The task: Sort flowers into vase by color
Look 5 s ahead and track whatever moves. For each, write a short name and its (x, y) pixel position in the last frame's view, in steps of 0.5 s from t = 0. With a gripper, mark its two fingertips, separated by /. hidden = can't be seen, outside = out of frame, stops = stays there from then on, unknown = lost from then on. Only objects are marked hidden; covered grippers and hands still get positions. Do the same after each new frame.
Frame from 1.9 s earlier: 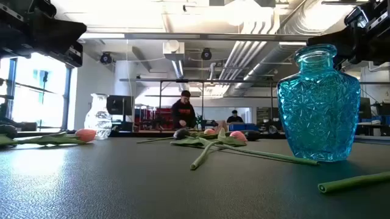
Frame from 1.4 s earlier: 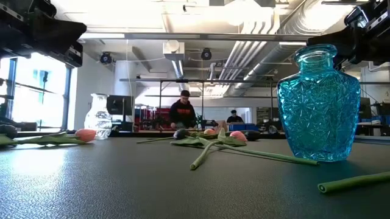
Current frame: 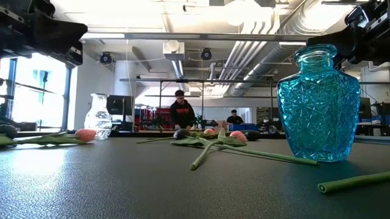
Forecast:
pink tulip: (338, 139) (338, 139) (338, 139) (338, 139) (338, 139) (338, 139) (338, 139) (339, 139) (340, 140) (341, 140) (310, 114)
left gripper: (87, 27)/(87, 30) (87, 24)/(87, 28) (100, 31)/(100, 34) (111, 58)/(110, 63) (111, 69)/(110, 72) (108, 79)/(108, 84) (107, 88)/(106, 93) (106, 94)/(105, 100) (105, 100)/(103, 106) (104, 106)/(101, 111) (109, 93)/(107, 99)
right gripper: (308, 40)/(308, 44) (305, 33)/(305, 38) (312, 58)/(314, 64) (302, 76)/(306, 82) (302, 96)/(309, 100) (302, 105)/(312, 108) (302, 112)/(314, 114) (304, 118)/(315, 119) (306, 127)/(314, 128) (308, 136)/(313, 137) (285, 107)/(289, 109)

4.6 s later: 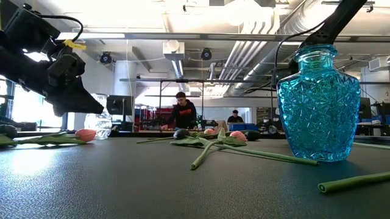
pink tulip: (341, 140) (303, 108) (264, 75) (237, 46) (226, 29) (211, 33) (208, 33) (204, 34) (192, 35) (149, 34) (119, 35)
left gripper: (104, 108)/(101, 113) (110, 89)/(109, 96) (117, 71)/(117, 79) (135, 52)/(134, 62) (168, 33)/(166, 43) (193, 21)/(192, 32) (210, 23)/(208, 34) (209, 27)/(208, 34) (195, 34)/(194, 39) (152, 32)/(150, 35) (120, 34)/(119, 36)
right gripper: (308, 137)/(313, 139) (279, 99)/(283, 101) (250, 60)/(253, 64) (230, 25)/(231, 28) (221, 0)/(222, 2) (211, 0)/(213, 1) (213, 0)/(214, 0) (212, 4)/(214, 6) (212, 14)/(215, 22) (215, 38)/(219, 47) (212, 62)/(219, 70)

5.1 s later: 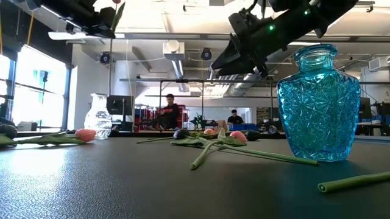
pink tulip: (114, 35) (112, 50) (110, 64) (111, 71) (112, 76) stops
left gripper: (115, 35)/(113, 37) (113, 50)/(111, 53) (111, 63)/(108, 65) (106, 64)/(100, 67) (107, 60)/(101, 64) (116, 49)/(113, 54) (123, 42)/(121, 47) (139, 42)/(137, 48) (154, 41)/(153, 50) (171, 41)/(170, 52) (182, 43)/(181, 53)
right gripper: (211, 67)/(218, 74) (212, 68)/(218, 75) (214, 72)/(221, 79) (224, 88)/(232, 93) (233, 99)/(240, 102) (239, 105)/(246, 104) (260, 111)/(266, 108) outside outside outside outside

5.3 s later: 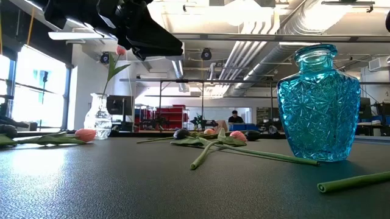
dark purple tulip: (381, 178) (375, 167) hidden (366, 9) (268, 24) (221, 29) (188, 35) (182, 42) (176, 41) (160, 29) (137, 26)
left gripper: (183, 43)/(182, 54) (182, 43)/(182, 54) (182, 31)/(184, 44) (184, 8)/(188, 27) (193, 6)/(195, 29) (195, 20)/(195, 40) (195, 27)/(195, 44) (195, 30)/(196, 40) (188, 32)/(188, 37) (169, 24)/(168, 28) (144, 20)/(143, 23)
right gripper: outside outside outside (384, 32)/(389, 33) (289, 37)/(297, 39) (239, 26)/(245, 28) (207, 18)/(212, 19) (203, 12)/(210, 16) (209, 9)/(217, 16) (226, 9)/(231, 13) (238, 9)/(239, 20)

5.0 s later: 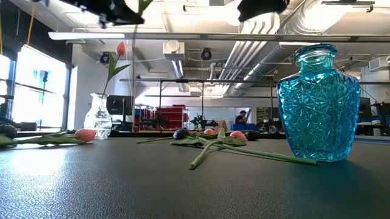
dark purple tulip: (137, 26) (110, 37) (108, 46) (108, 63) (109, 74) stops
left gripper: (144, 20)/(143, 23) (116, 32)/(114, 34) (114, 42)/(111, 44) (112, 53)/(109, 56) (110, 58)/(106, 62) (111, 49)/(107, 53) (115, 44)/(112, 49) (125, 57)/(122, 61) (140, 76)/(137, 78) (144, 73)/(140, 76) (148, 70)/(143, 74)
right gripper: (238, 9)/(239, 20) (232, 33)/(235, 45) (234, 40)/(236, 52) (235, 45)/(239, 57) (243, 60)/(250, 70) (244, 75)/(254, 82) (239, 97)/(248, 100) (250, 112)/(255, 112) (247, 118)/(250, 117) (244, 123)/(248, 122) (242, 127)/(246, 128)

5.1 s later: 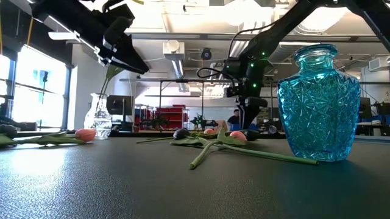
dark purple tulip: (224, 136) (224, 135) (225, 130) (225, 113) (216, 103) (212, 99) (207, 92) (185, 71) (175, 70) (175, 72) (173, 74)
pink tulip: (184, 136) (184, 136) (184, 135) (183, 130) (158, 130) (143, 133) (140, 137) stops
left gripper: (149, 69)/(143, 74) (149, 71)/(143, 75) (149, 71)/(144, 75) (148, 71)/(144, 74) (148, 72)/(144, 75) (150, 77)/(147, 79) (159, 84)/(156, 87) (175, 82)/(172, 86) (178, 77)/(175, 80) (179, 80)/(176, 82) (178, 81)/(175, 84)
right gripper: (241, 128)/(246, 129) (246, 137)/(254, 138) (255, 127)/(261, 127) (256, 98)/(265, 96) (249, 84)/(260, 81) (248, 77)/(260, 74) (244, 65)/(256, 61) (224, 40)/(235, 38) (218, 33)/(230, 31) (218, 40)/(234, 37) (216, 23)/(238, 24)

